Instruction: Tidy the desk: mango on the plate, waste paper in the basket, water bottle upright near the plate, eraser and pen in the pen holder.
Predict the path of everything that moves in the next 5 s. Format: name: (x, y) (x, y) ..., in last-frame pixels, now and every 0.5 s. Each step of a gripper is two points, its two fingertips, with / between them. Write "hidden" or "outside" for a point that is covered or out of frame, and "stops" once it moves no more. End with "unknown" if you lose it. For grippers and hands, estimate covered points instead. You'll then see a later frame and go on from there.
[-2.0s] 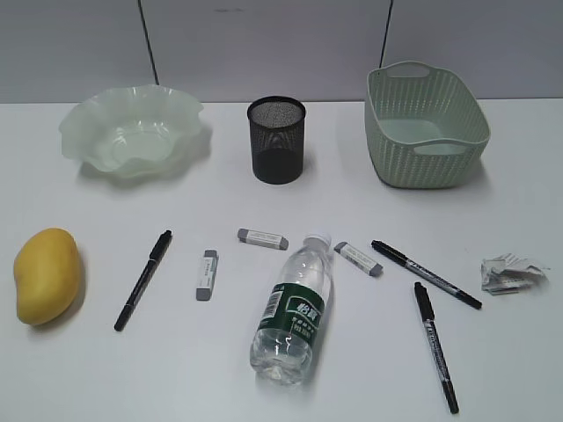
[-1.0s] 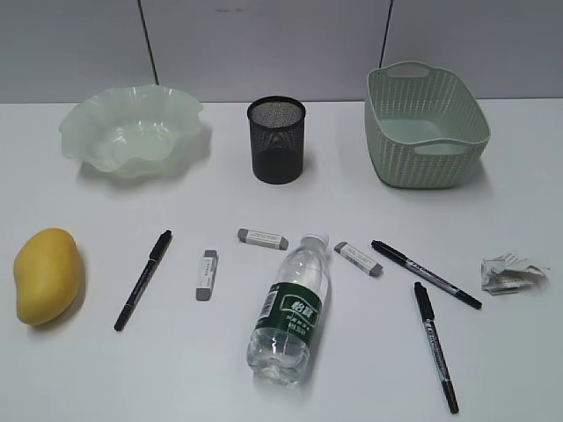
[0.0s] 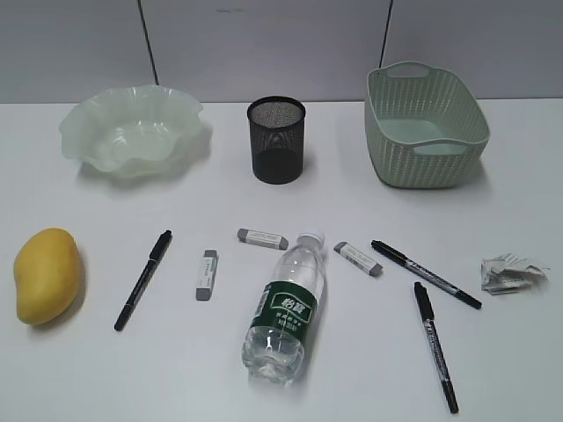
yellow mango: (47, 276) (47, 276) (47, 276) (47, 276) (47, 276) (47, 276) (47, 276) (46, 276) (44, 279) (44, 214) (72, 61)
robot's left gripper: outside outside outside outside outside outside outside/(51, 250) (1, 270)/(62, 266) (14, 288)/(68, 285) (3, 212)/(57, 209) (41, 48)/(89, 48)

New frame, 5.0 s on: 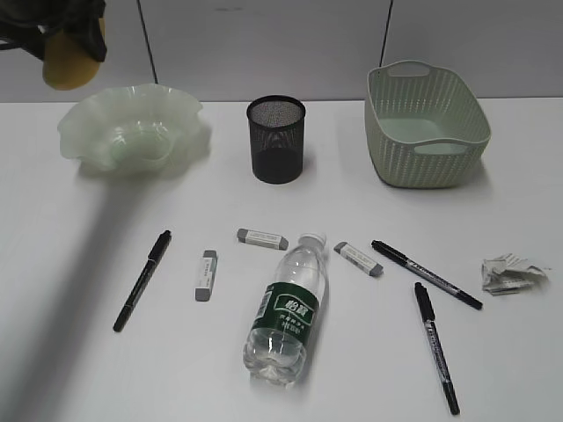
yellow mango: (74, 48) (114, 108) (128, 121) (134, 121) stops
robot's left gripper: (47, 51)/(94, 50) (94, 112)/(134, 111) (98, 103)/(139, 100) (73, 67)/(119, 67) outside outside stops
robot's right gripper: outside outside outside outside outside outside outside outside outside outside (509, 192)/outside

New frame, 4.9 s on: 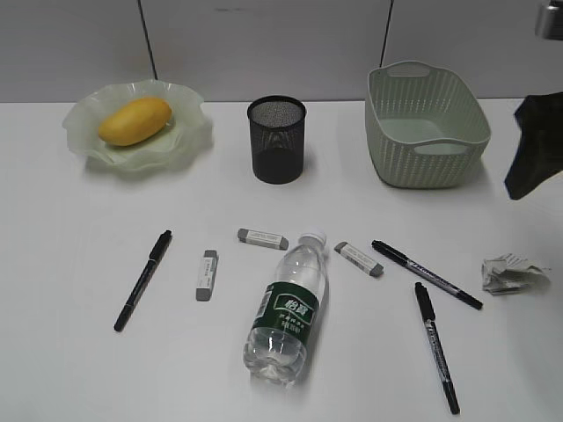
crumpled waste paper: (512, 274) (512, 274) (512, 274) (514, 265) (514, 183) (495, 47) (449, 99) hidden hidden hidden hidden
robot's right gripper: (524, 188)/outside (485, 237)/(539, 238) (482, 263)/(528, 263) (496, 270)/(506, 270) (517, 163)/(518, 163) (479, 40)/(480, 40) (430, 98)/(436, 98) (424, 80)/(469, 79) (499, 19)/(555, 18) outside outside

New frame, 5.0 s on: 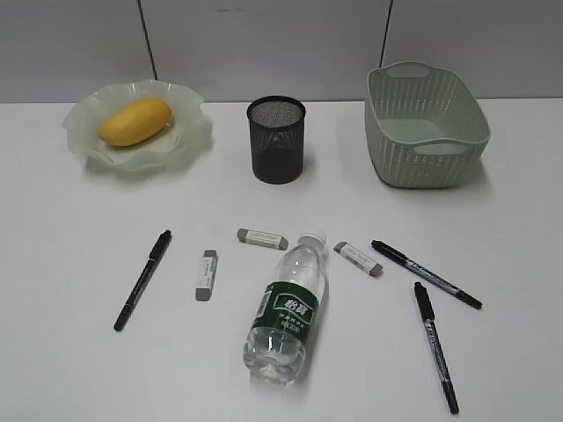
water bottle with green label: (287, 309) (287, 309) (287, 309) (287, 309) (287, 309) (287, 309) (287, 309) (287, 309) (285, 306) (264, 254) (195, 149)
robot's left gripper: outside outside outside (71, 165)/(115, 169) (229, 172)/(284, 180) (247, 233)/(302, 250) (267, 251)/(324, 268) (266, 268)/(320, 289) (274, 293)/(324, 310) (264, 257)/(303, 274) (152, 108)/(196, 117)

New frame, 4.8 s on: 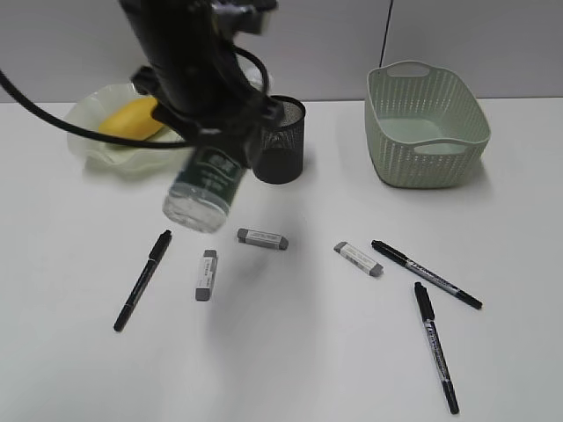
water bottle with green label: (221, 152) (142, 143) (62, 134) (43, 150) (58, 173) (61, 177) stops
robot's left gripper: (209, 146)/(251, 159) (48, 89)/(94, 90) outside/(38, 129) (34, 173)/(73, 175) (43, 167)/(81, 169) (35, 194)/(82, 198) outside/(11, 158) outside outside stops

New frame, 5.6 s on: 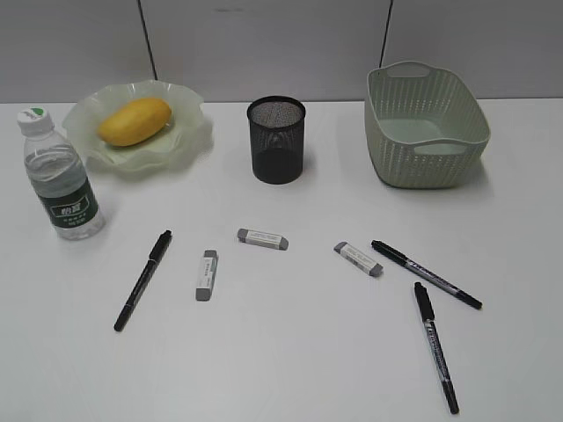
black marker pen: (427, 274) (427, 274) (427, 274) (427, 274) (427, 274) (427, 274) (427, 274) (427, 274) (427, 225) (358, 126) (306, 50)
robot's right gripper: outside outside outside (434, 177)/(459, 153) (400, 238)/(418, 216) (393, 266)/(406, 246) (400, 271)/(411, 254) (400, 270)/(409, 257) (401, 216)/(408, 210) (326, 4)/(336, 1) (295, 30)/(304, 27)

